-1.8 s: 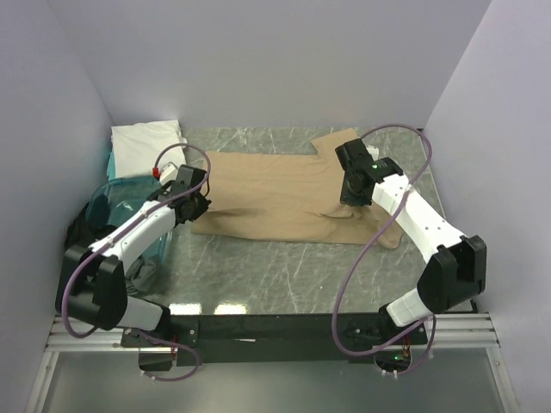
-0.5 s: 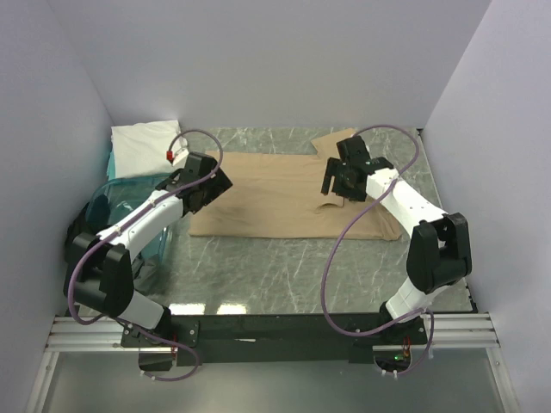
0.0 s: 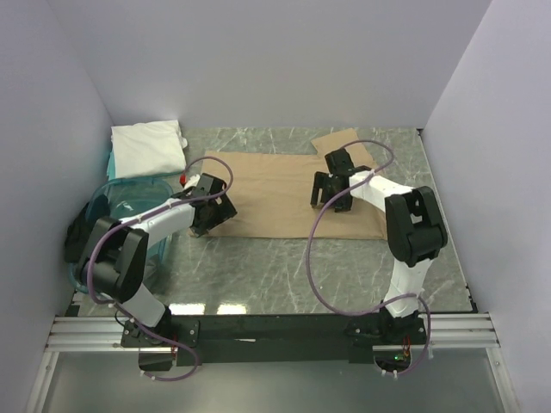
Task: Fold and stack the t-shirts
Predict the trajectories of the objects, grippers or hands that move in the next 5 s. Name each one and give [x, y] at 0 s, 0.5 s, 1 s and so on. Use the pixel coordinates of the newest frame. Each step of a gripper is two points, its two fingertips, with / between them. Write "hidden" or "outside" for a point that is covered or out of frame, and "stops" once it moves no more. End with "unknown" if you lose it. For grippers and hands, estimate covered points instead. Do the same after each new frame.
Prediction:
tan t-shirt: [300, 191] [300, 191] [300, 191] [300, 191] [300, 191] [300, 191] [304, 206] [304, 221] stops
robot's left gripper: [207, 231]/[231, 216] [204, 235]/[228, 220] [203, 237]/[227, 222] [202, 238]/[226, 224] [204, 229]/[228, 215] [207, 222]/[231, 208] [206, 240]/[230, 226] [200, 267]/[226, 252] [199, 197]/[224, 180] [200, 177]/[217, 167] [200, 185]/[209, 180]
robot's right gripper: [314, 206]/[335, 210] [299, 163]/[319, 167] [321, 194]/[343, 198] [340, 155]/[360, 160] [342, 195]/[363, 203] [346, 217]/[366, 225] [351, 234]/[372, 244] [356, 254]/[381, 269] [368, 206]/[394, 221] [363, 211]/[389, 224] [360, 213]/[387, 225]

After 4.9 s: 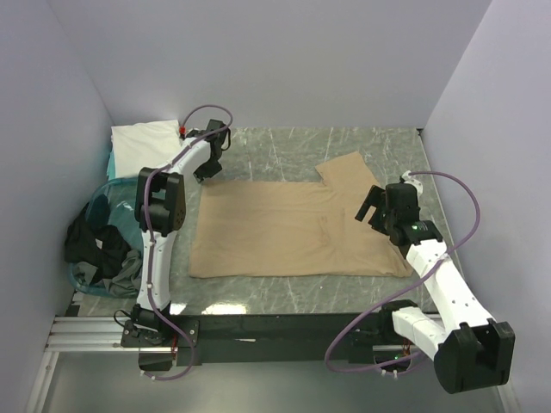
tan t-shirt: [304, 225] [304, 225] [304, 225] [304, 225] [304, 225] [304, 225] [304, 225] [304, 225] [303, 226] [301, 233] [301, 241]
robot's left gripper: [199, 183]/[209, 178] [205, 186]/[207, 185] [203, 192]/[203, 192] [205, 190]/[205, 190] [207, 190]/[207, 190] [207, 190]/[207, 190] [207, 189]/[207, 189] [209, 187]/[209, 187] [209, 195]/[209, 195] [204, 202]/[204, 202] [198, 211]/[198, 211]
robot's right gripper: [361, 213]/[387, 225] [361, 214]/[387, 226] [361, 210]/[387, 223] [349, 142]/[373, 152] [344, 150]/[367, 153] [349, 156]/[371, 154] [357, 162]/[357, 162] [354, 164]/[354, 164] [362, 175]/[362, 175] [378, 190]/[378, 190] [391, 209]/[391, 209]

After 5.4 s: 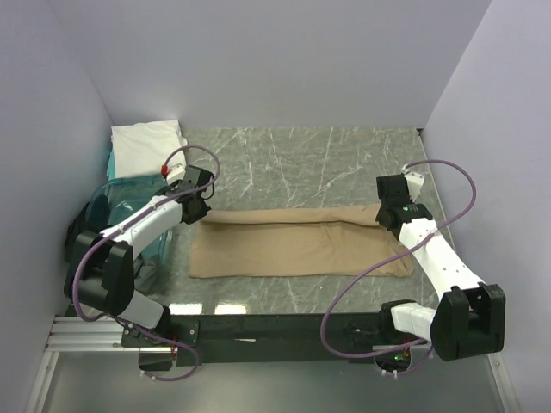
robot's left gripper: [197, 215]/[197, 215] [180, 238]/[203, 224] [194, 227]/[219, 211] [201, 238]/[226, 225] stops
robot's right gripper: [392, 219]/[392, 219] [378, 246]/[394, 257] [345, 210]/[367, 219] [336, 222]/[356, 230] [335, 246]/[357, 253] [340, 205]/[360, 212] [353, 224]/[353, 224] [348, 241]/[351, 242] [340, 239]/[362, 252] [329, 226]/[353, 235] [344, 253]/[368, 265]

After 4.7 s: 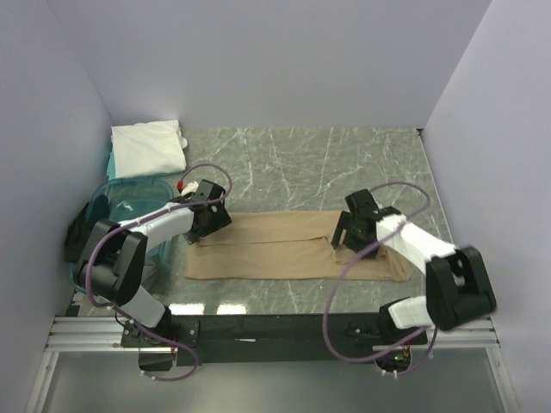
tan t-shirt: [299, 245] [299, 245] [298, 237] [295, 233] [294, 240] [285, 235] stops
robot's left gripper: [198, 238]/[223, 225] [198, 238]/[223, 225] [199, 244]/[225, 231] [233, 271]/[260, 265] [275, 292]/[304, 298] [278, 281]/[308, 290] [229, 274]/[259, 272] [228, 289]/[255, 287] [236, 303]/[255, 301] [240, 312]/[243, 312] [245, 311]/[245, 311]
robot's right gripper: [335, 247]/[359, 256] [342, 241]/[367, 253] [334, 216]/[357, 226] [307, 165]/[328, 171] [254, 168]/[274, 172] [245, 150]/[265, 153] [276, 182]/[301, 185] [274, 204]/[299, 206] [273, 191]/[297, 192] [284, 184]/[310, 186] [295, 278]/[319, 269]

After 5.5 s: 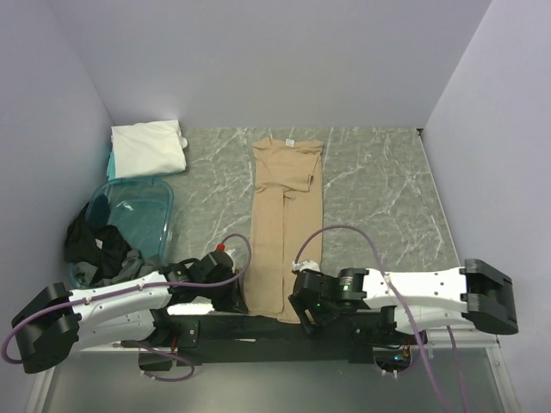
tan t-shirt: [286, 233] [286, 232] [288, 219] [287, 200] [287, 196] stops
robot's left gripper: [247, 311]/[247, 311] [247, 311]/[247, 311] [264, 278]/[264, 278] [265, 223]/[265, 223] [258, 202]/[258, 202] [262, 195]/[262, 195] [252, 194]/[275, 191] [242, 196]/[268, 190] [236, 246]/[260, 240] [247, 248]/[255, 246] [256, 243]/[256, 243]
robot's right gripper: [304, 328]/[324, 315] [313, 320]/[315, 319] [310, 281]/[310, 281] [307, 230]/[308, 230] [312, 211]/[312, 211] [313, 202]/[314, 202] [306, 201]/[320, 202] [312, 197]/[333, 202] [312, 234]/[331, 239] [313, 240]/[322, 243] [316, 243]/[316, 243]

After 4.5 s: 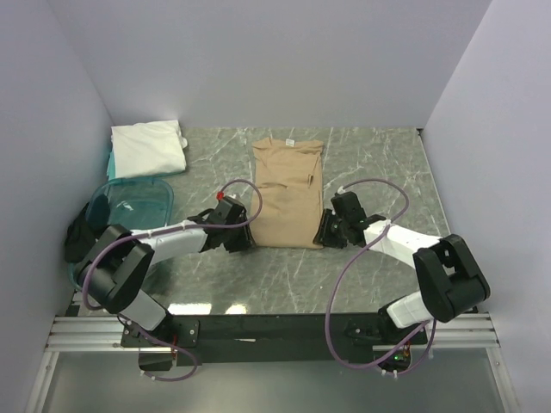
tan t-shirt: [287, 194] [287, 194] [286, 210] [285, 222] [286, 207] [286, 203] [283, 192] [283, 194] [283, 194] [285, 194] [288, 194]
robot's left gripper: [247, 248]/[255, 246] [256, 243]/[256, 243] [253, 280]/[253, 280] [256, 259]/[256, 259] [250, 204]/[250, 204] [247, 180]/[247, 180] [242, 169]/[249, 167] [229, 172]/[253, 163] [237, 198]/[261, 190] [248, 197]/[266, 192] [262, 190]/[263, 190]
robot's right gripper: [314, 241]/[322, 243] [316, 243]/[316, 243] [317, 273]/[317, 273] [326, 251]/[326, 251] [324, 201]/[324, 201] [318, 176]/[318, 176] [307, 157]/[314, 160] [313, 158]/[334, 165] [343, 187]/[365, 198] [352, 193]/[375, 204] [357, 199]/[381, 209]

